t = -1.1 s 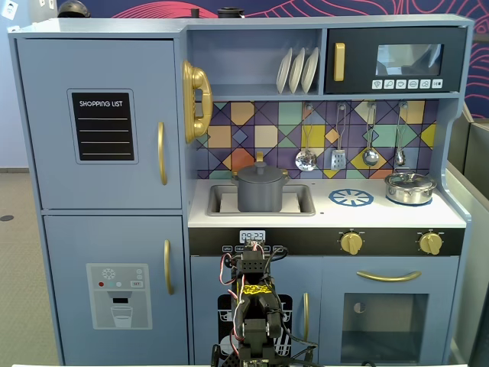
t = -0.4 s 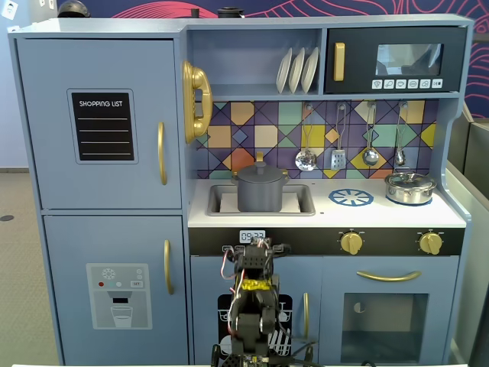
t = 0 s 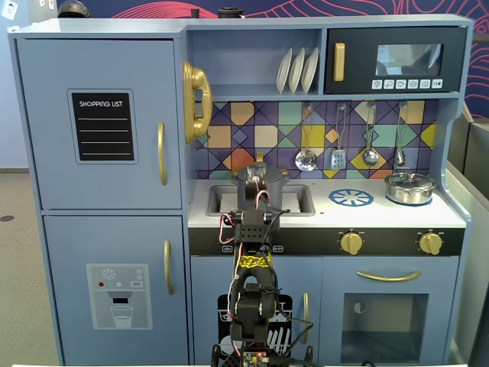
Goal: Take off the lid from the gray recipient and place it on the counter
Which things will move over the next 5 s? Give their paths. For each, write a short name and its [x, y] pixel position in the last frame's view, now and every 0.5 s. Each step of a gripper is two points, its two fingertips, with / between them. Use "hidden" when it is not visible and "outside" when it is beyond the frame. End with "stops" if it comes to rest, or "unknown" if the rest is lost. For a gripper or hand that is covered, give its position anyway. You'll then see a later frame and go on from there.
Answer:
gray pot lid: [261, 173] [261, 173] [261, 173] [261, 173] [261, 173] [261, 173] [261, 173] [265, 163] [295, 158] [321, 170] [342, 183]
black robot gripper: [253, 188]/[259, 188] [250, 175]/[264, 174] [253, 168]/[270, 167] [253, 167]/[270, 167] [254, 167]/[270, 166] [255, 167]/[268, 167] [256, 167]/[265, 167] [260, 158]/[269, 158] [289, 154]/[298, 155] [314, 165]/[323, 167] [335, 177]/[344, 179]

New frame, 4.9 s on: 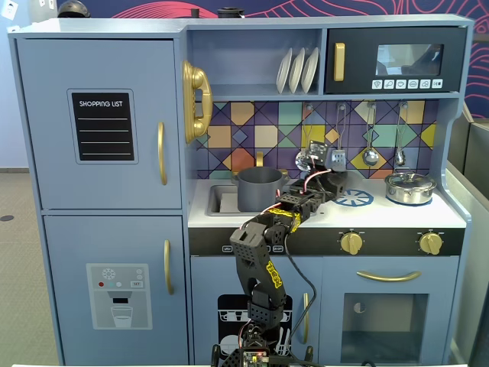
gray pot lid: [342, 180] [346, 196] [343, 207] stops
black robot gripper: [334, 174]/[343, 176] [340, 190]/[349, 192] [338, 200]/[348, 203] [337, 199]/[349, 203] [337, 200]/[354, 205] [318, 198]/[335, 203] [286, 194]/[300, 198] [256, 230]/[262, 231] [253, 255]/[257, 255] [256, 254]/[260, 254] [258, 253]/[262, 253]

